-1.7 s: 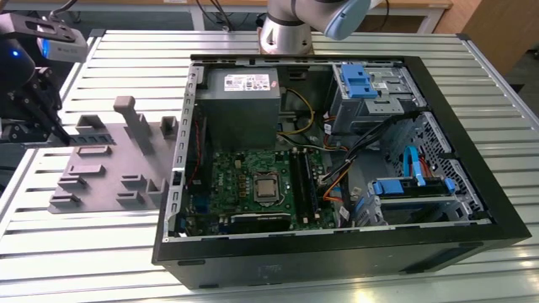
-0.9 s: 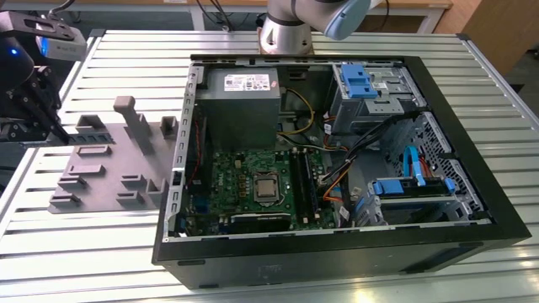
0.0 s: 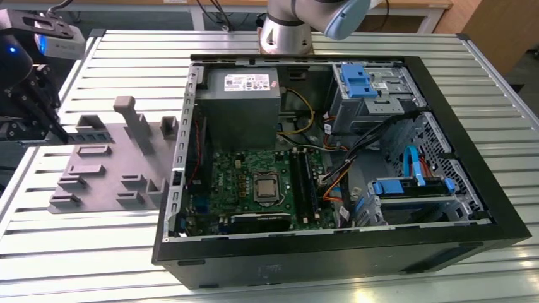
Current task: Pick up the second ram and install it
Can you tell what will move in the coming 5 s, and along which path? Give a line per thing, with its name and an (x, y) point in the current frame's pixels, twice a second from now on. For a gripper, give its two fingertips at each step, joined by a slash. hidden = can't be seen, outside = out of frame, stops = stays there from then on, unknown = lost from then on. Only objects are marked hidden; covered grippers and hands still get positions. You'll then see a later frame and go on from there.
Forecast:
RAM stick: (64, 139) (63, 138) (61, 136) (59, 133) (56, 130) (54, 127) (50, 123) (44, 118) (38, 112) (34, 107) (31, 105)
gripper: (61, 142)/(60, 144) (60, 141)/(59, 143) (59, 140)/(58, 142) (56, 137)/(55, 139) (53, 134)/(52, 136) (50, 130)/(49, 133) (46, 126)/(45, 129) (42, 121)/(41, 124) (37, 116)/(36, 119) (32, 111)/(31, 113) (27, 105)/(25, 108)

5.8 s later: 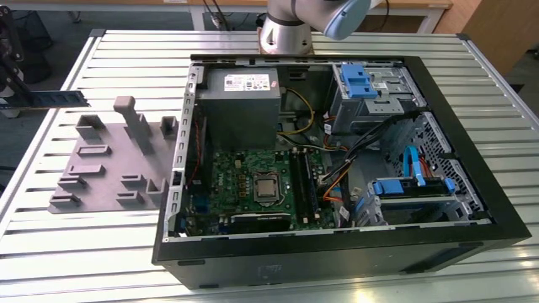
RAM stick: (27, 100) (29, 100) (32, 100) (35, 100) (42, 100) (47, 100) (51, 100) (55, 100) (58, 99) (61, 99) (65, 99)
gripper: (25, 104)/(24, 106) (27, 104)/(26, 106) (31, 104)/(30, 106) (34, 104)/(32, 106) (42, 103)/(40, 106) (46, 103)/(45, 106) (49, 103)/(48, 106) (53, 103)/(52, 106) (56, 103)/(55, 106) (61, 103)/(59, 105) (64, 103)/(63, 105)

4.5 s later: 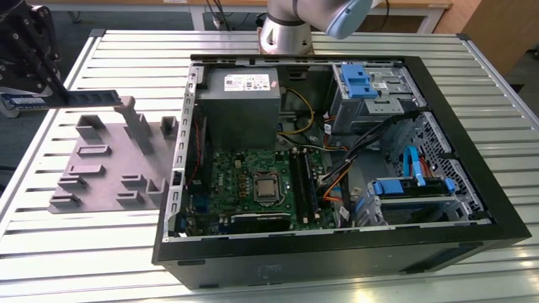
RAM stick: (61, 99) (65, 99) (69, 99) (72, 99) (75, 99) (79, 99) (82, 99) (85, 99) (87, 99) (90, 99) (93, 99)
gripper: (61, 103)/(59, 105) (64, 103)/(63, 105) (67, 103)/(66, 105) (71, 103)/(69, 105) (74, 103)/(73, 105) (77, 103)/(76, 105) (80, 103)/(79, 105) (82, 103)/(81, 105) (84, 103)/(83, 105) (87, 103)/(86, 105) (89, 102)/(89, 105)

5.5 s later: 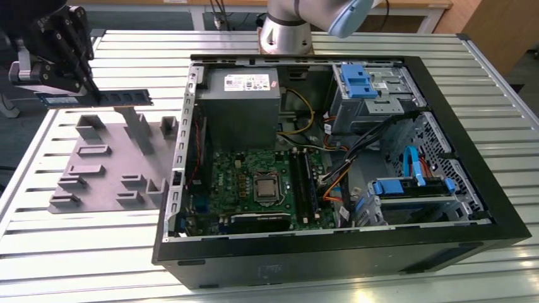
RAM stick: (95, 98) (99, 98) (103, 98) (106, 98) (110, 98) (114, 98) (117, 98) (121, 98) (125, 98) (129, 98) (133, 98)
gripper: (92, 102)/(91, 105) (95, 102)/(94, 105) (99, 102)/(98, 105) (103, 102)/(102, 105) (107, 102)/(106, 105) (111, 102)/(110, 104) (115, 102)/(114, 104) (118, 102)/(117, 104) (122, 102)/(122, 104) (126, 102)/(125, 104) (129, 102)/(129, 104)

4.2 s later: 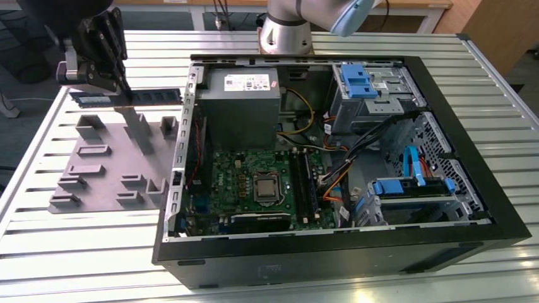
RAM stick: (127, 98) (131, 98) (134, 98) (138, 98) (141, 98) (145, 98) (151, 98) (157, 98) (162, 98) (168, 98) (172, 97)
gripper: (124, 102)/(123, 104) (127, 102)/(127, 104) (131, 102)/(130, 104) (134, 102)/(134, 104) (138, 102)/(137, 104) (141, 102)/(141, 104) (146, 101)/(145, 104) (153, 101)/(152, 104) (158, 101)/(158, 103) (163, 101)/(162, 103) (167, 101)/(167, 103)

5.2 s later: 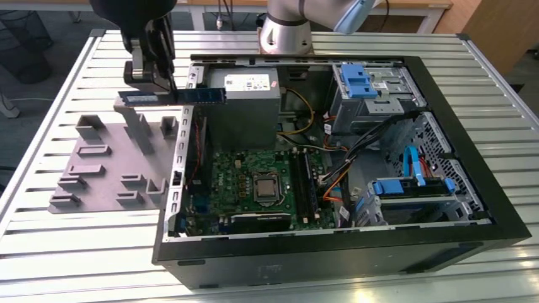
RAM stick: (174, 97) (178, 97) (182, 97) (186, 97) (191, 97) (195, 97) (200, 97) (205, 97) (210, 97) (215, 96) (217, 96)
gripper: (169, 101)/(169, 103) (173, 101)/(173, 103) (177, 101)/(177, 103) (182, 101)/(181, 103) (186, 101)/(186, 103) (191, 101)/(190, 103) (195, 100)/(195, 103) (200, 100)/(200, 103) (206, 100)/(205, 102) (210, 100)/(210, 102) (213, 100)/(213, 102)

